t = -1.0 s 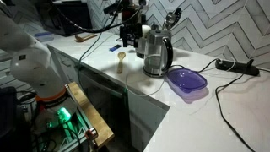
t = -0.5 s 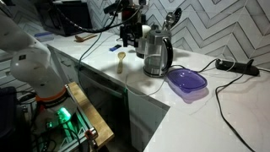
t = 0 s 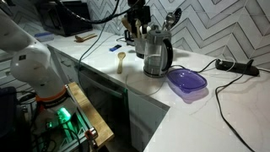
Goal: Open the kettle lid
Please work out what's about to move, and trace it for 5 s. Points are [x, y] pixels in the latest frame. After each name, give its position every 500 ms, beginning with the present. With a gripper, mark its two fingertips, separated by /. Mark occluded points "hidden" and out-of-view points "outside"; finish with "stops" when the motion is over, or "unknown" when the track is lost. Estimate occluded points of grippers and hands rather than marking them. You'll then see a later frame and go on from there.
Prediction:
gripper: [144, 34]/[134, 34] [155, 22]/[149, 21] [159, 23]/[159, 23] [159, 29]/[159, 29] [159, 31]/[159, 31] [159, 31]/[158, 31] [157, 33]/[157, 33] [158, 30]/[158, 30] [157, 28]/[157, 28] [157, 30]/[157, 30] [159, 32]/[159, 32]

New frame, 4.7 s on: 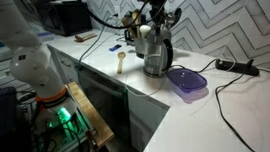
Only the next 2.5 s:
hinged kettle lid: [159, 32] [159, 32] [159, 32] [160, 29] [162, 26] [162, 26]
gripper: [158, 32]/[158, 32] [159, 32]/[159, 32] [158, 32]/[158, 32] [160, 32]/[160, 32] [163, 22]/[163, 22] [165, 16]/[165, 16]

